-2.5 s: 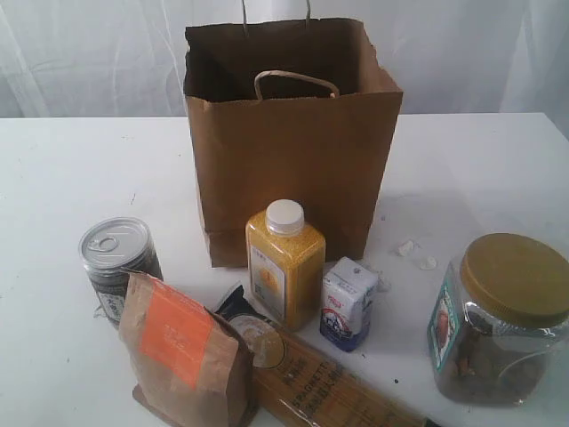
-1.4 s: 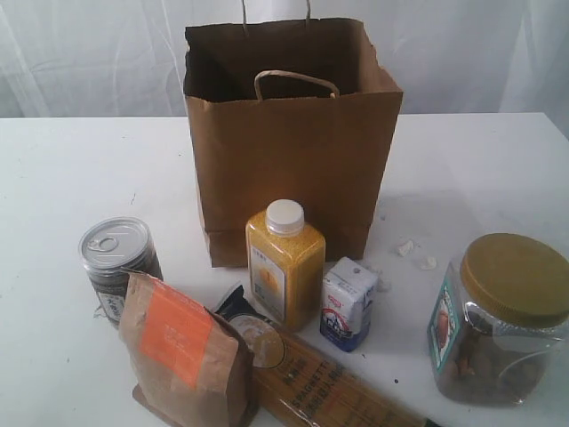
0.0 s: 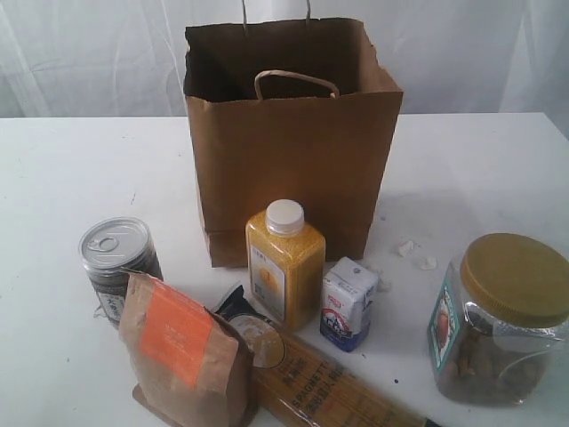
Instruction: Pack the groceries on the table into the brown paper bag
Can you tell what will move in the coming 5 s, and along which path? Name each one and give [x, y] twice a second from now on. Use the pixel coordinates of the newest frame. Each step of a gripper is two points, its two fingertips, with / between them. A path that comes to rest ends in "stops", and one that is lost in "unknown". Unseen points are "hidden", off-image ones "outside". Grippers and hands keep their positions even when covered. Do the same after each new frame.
clear nut jar with gold lid: [500, 319] [500, 319] [500, 319] [500, 319] [500, 319] [501, 320] [503, 311] [497, 266] [494, 174] [455, 73] [294, 16]
brown paper bag with handles: [290, 142] [290, 142] [290, 142] [290, 142] [290, 142] [290, 142] [290, 142] [290, 142] [290, 142] [287, 142] [275, 142]
robot's right gripper: outside [551, 184]/[551, 184] [449, 215]/[498, 177] [460, 244]/[523, 190] [461, 281]/[519, 226] [469, 307]/[527, 251] [475, 318]/[546, 275] [466, 258]/[543, 221] [472, 109]/outside outside outside

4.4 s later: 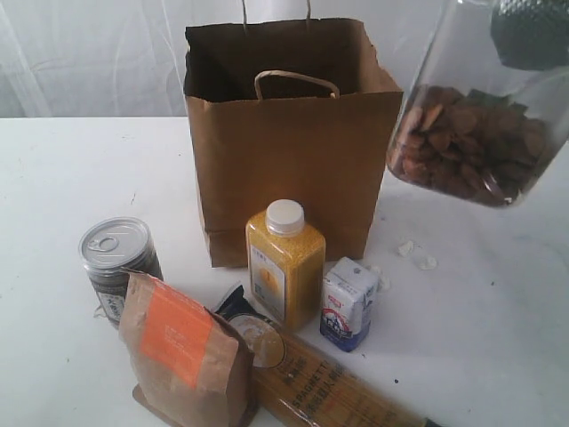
clear nut jar with gold lid: [487, 85] [327, 27] [264, 2] [268, 13] [282, 16] [310, 35] [320, 53] [317, 61] [317, 62] [321, 73] [332, 87]
brown paper bag with handles: [290, 142] [277, 142] [269, 141] [267, 141] [271, 140] [282, 138] [274, 141] [270, 142] [269, 142] [269, 142] [283, 141]

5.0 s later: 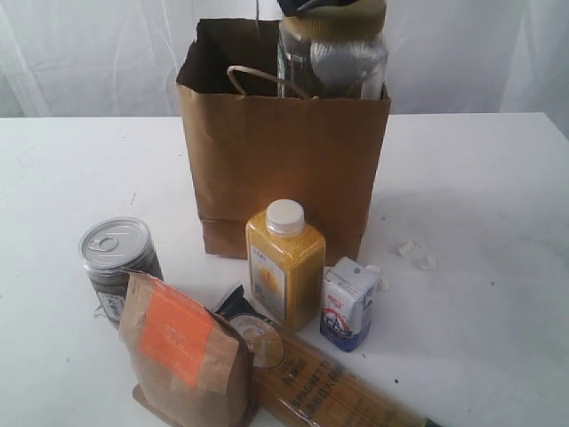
yellow grain bottle with white cap: [284, 265] [284, 265] [284, 265] [284, 265] [284, 265] [284, 265] [284, 265] [284, 265] [284, 265] [284, 265] [281, 247]
brown paper bag with handles: [283, 141] [304, 123] [292, 137] stops
robot's right gripper: outside outside [275, 5]/outside outside/[334, 1] outside [486, 82]/[486, 82] [353, 266]/[360, 256] [298, 286]/[342, 230] [287, 280]/[331, 222] [272, 273]/[311, 229] [264, 275]/[295, 244]

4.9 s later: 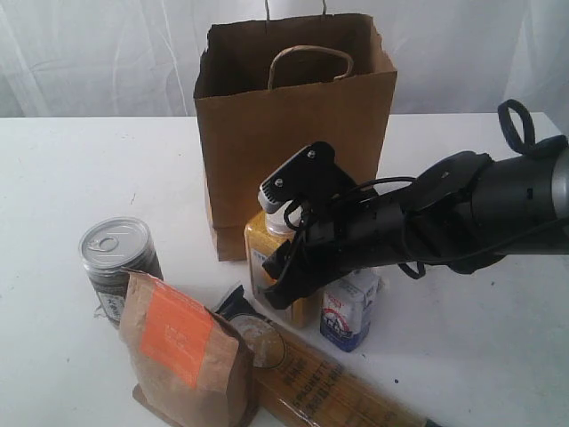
yellow grain bottle with white cap: [283, 264] [272, 176] [262, 89] hidden [253, 0] [259, 11] [269, 30] [300, 20] [281, 38] [255, 64] [254, 68]
robot's right gripper: [268, 273]/[299, 242] [259, 246]/[292, 214] [239, 103]/[286, 59] outside outside outside outside outside [237, 13]/[287, 8] [230, 63]/[276, 56] [231, 62]/[276, 55]

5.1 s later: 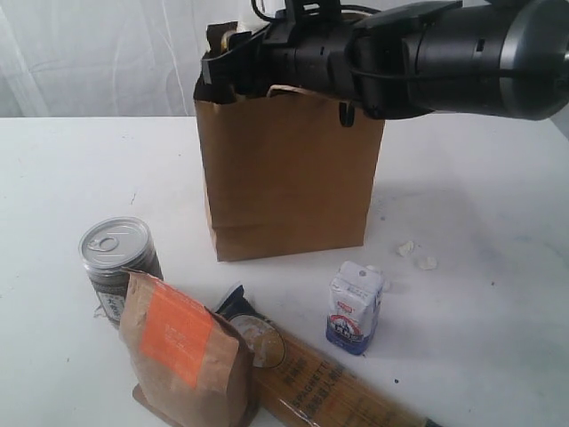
brown paper bag with handles: [292, 138] [285, 135] [282, 137] [278, 139] stops
robot's right gripper: [228, 60]/[278, 52] [218, 51]/[287, 41] [205, 12]/[279, 4] outside outside outside outside [544, 87]/[544, 87] [371, 306]/[376, 296] [346, 352]/[378, 283] [262, 351]/[293, 270]

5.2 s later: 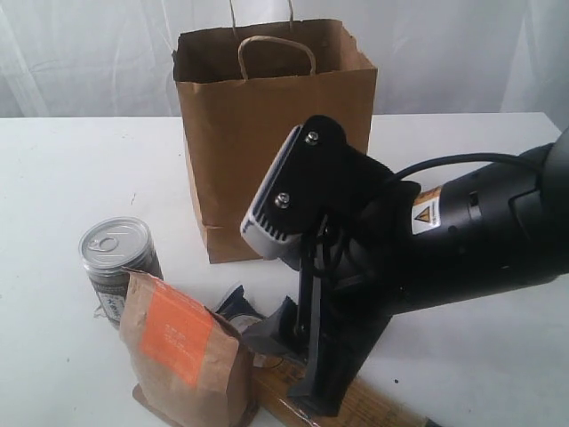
brown pouch with orange label: [186, 356] [186, 356] [186, 356] [186, 356] [186, 356] [183, 355] [180, 353] [159, 315] [138, 278] [71, 146] [49, 40]
robot's right gripper: [251, 342]/[285, 265] [235, 355]/[293, 261] [210, 304]/[285, 240] [149, 292]/[234, 233] [160, 343]/[217, 262] [169, 402]/[208, 308] [175, 393]/[209, 316] [181, 374]/[203, 330] [145, 303]/[171, 260] [59, 170]/[106, 134] outside

